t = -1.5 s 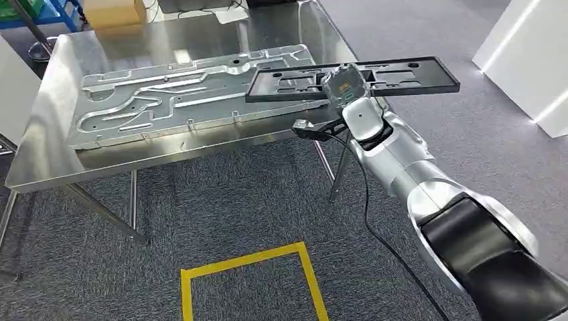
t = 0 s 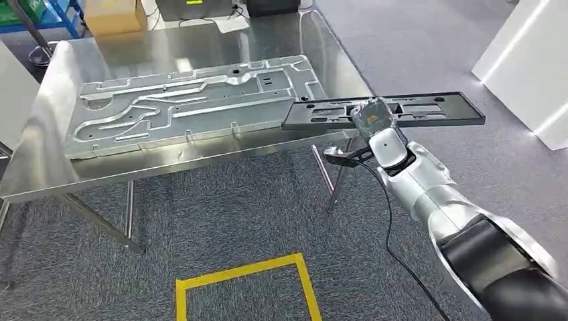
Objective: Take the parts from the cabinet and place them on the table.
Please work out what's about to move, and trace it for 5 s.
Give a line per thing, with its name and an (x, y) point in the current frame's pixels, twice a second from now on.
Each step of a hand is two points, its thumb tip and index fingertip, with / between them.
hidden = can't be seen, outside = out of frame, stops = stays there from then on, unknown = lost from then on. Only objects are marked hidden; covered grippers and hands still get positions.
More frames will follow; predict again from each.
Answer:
black license plate frame: (383, 110) (335, 118) (287, 126) (251, 135) (253, 151) (255, 162) (256, 165) stops
five-fingered robot hand: (359, 123)/(353, 110) (318, 132)/(312, 117) (278, 140)/(271, 124) (247, 148)/(239, 132) (247, 165)/(240, 149) (247, 176)/(240, 159) (249, 180)/(241, 162) (249, 184)/(240, 157) (249, 182)/(238, 149) (255, 180)/(245, 145) (264, 176)/(254, 141)

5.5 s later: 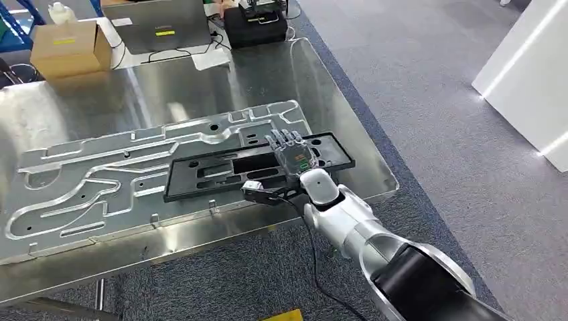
black license plate frame: (258, 166) (258, 165) (253, 152) (266, 131) (267, 109) (274, 89) (279, 71) (280, 56) (274, 50) (274, 49) (279, 48)
five-fingered robot hand: (274, 172)/(266, 136) (262, 179)/(253, 142) (263, 184)/(254, 147) (268, 187)/(259, 150) (268, 191)/(259, 151) (273, 194)/(262, 152) (283, 200)/(276, 158) (295, 209)/(295, 167) (301, 213)/(304, 169) stops

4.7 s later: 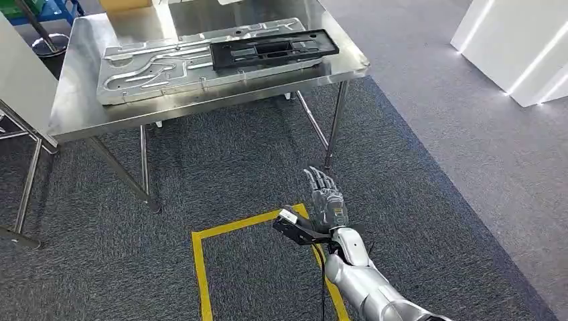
black license plate frame: (274, 49) (282, 48) (291, 47) (324, 51) (373, 56) (425, 66) (485, 87) (526, 103) (555, 120) hidden hidden

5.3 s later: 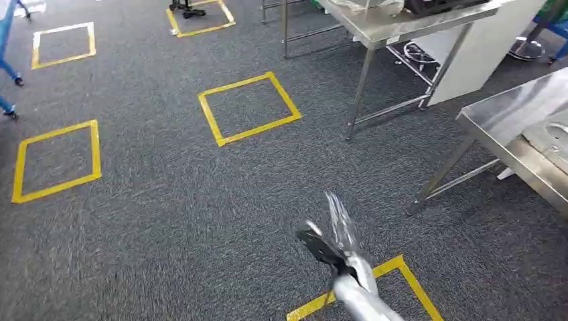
five-fingered robot hand: (320, 231)/(326, 192) (383, 278)/(393, 241) outside outside outside outside outside outside outside outside outside

